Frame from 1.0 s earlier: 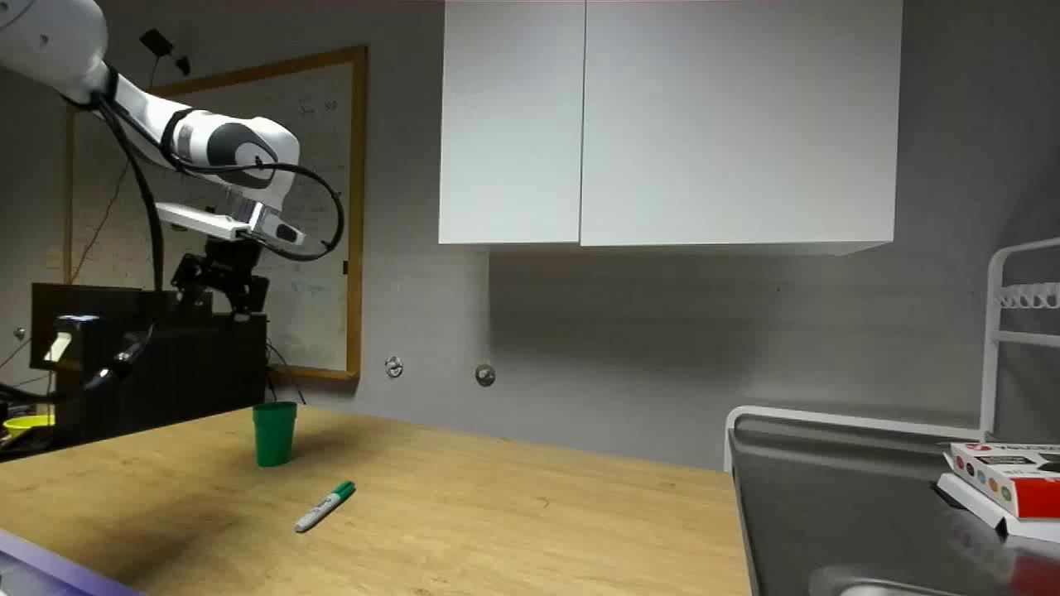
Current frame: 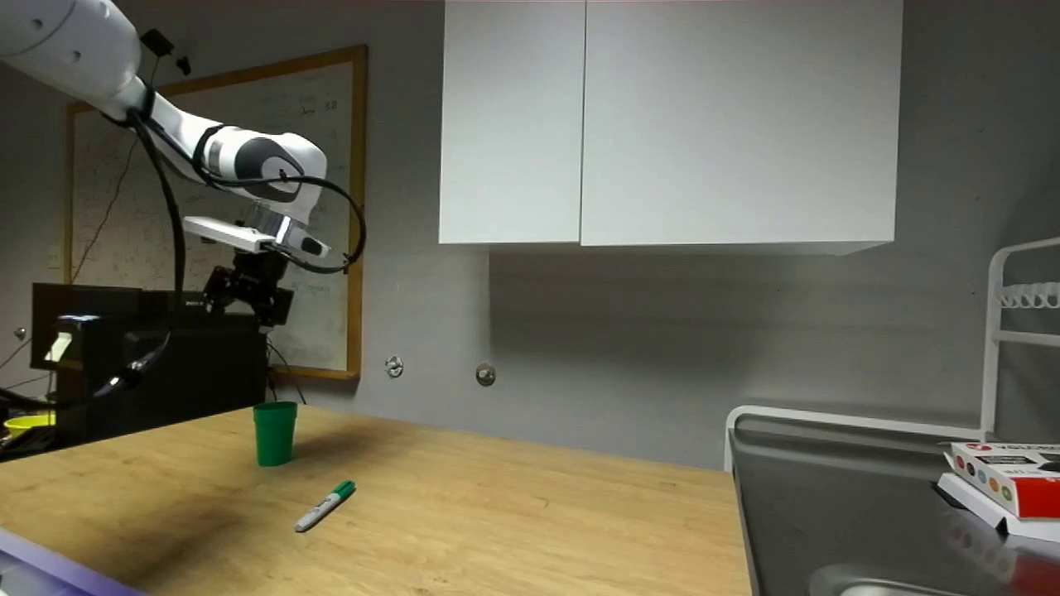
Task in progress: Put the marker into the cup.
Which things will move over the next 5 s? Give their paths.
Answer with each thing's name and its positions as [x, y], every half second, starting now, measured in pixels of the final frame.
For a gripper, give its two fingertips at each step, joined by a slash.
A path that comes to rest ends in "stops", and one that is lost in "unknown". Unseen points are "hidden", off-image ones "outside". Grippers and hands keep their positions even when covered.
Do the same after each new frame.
green-capped marker: [325, 507] [325, 507] [325, 507] [325, 507] [325, 507] [323, 506] [318, 505] [319, 468] [323, 393] [323, 338] [316, 331]
gripper: [253, 346]/[213, 330] [308, 394]/[274, 377] [341, 443]/[298, 433] [360, 462]/[316, 453] [358, 495]/[318, 480] [341, 516]/[306, 500] [324, 514]/[311, 507] [326, 490]/[316, 485] [327, 398]/[320, 394] [327, 337]/[322, 333] [318, 335]/[314, 331]

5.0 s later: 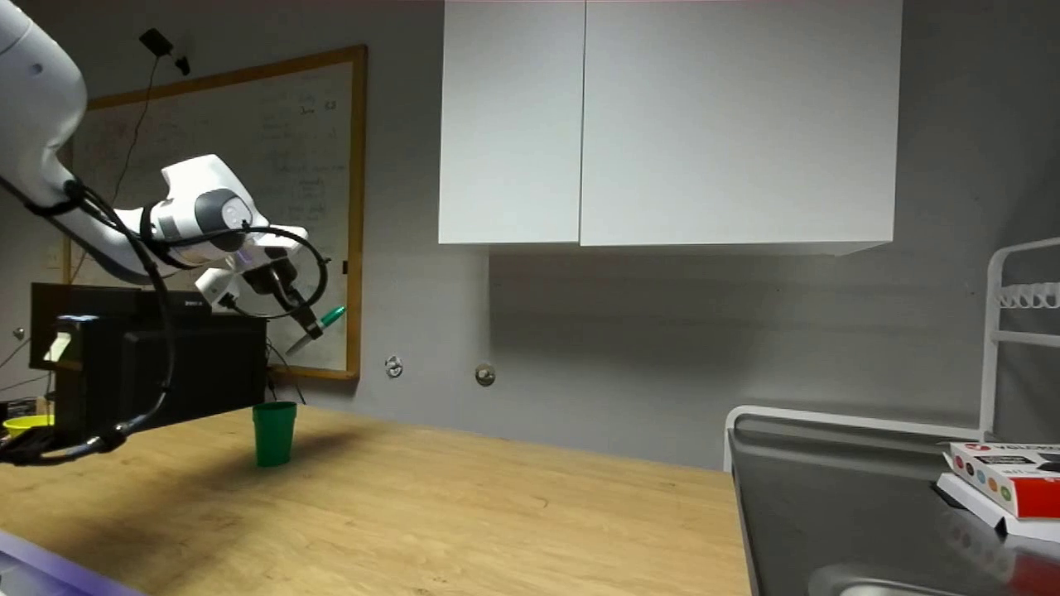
green-capped marker: [316, 331] [299, 342] [306, 364] [305, 365] [304, 366] [299, 367] [293, 368] [297, 372] [300, 377] [298, 386] [277, 420]
gripper: [318, 335]/[314, 331] [300, 345]/[296, 342] [307, 368]/[303, 366] [300, 380]/[296, 378] [306, 371]/[302, 369] [302, 371]/[299, 369] [295, 369]/[292, 368] [294, 369]/[291, 367] [303, 380]/[300, 379] stops

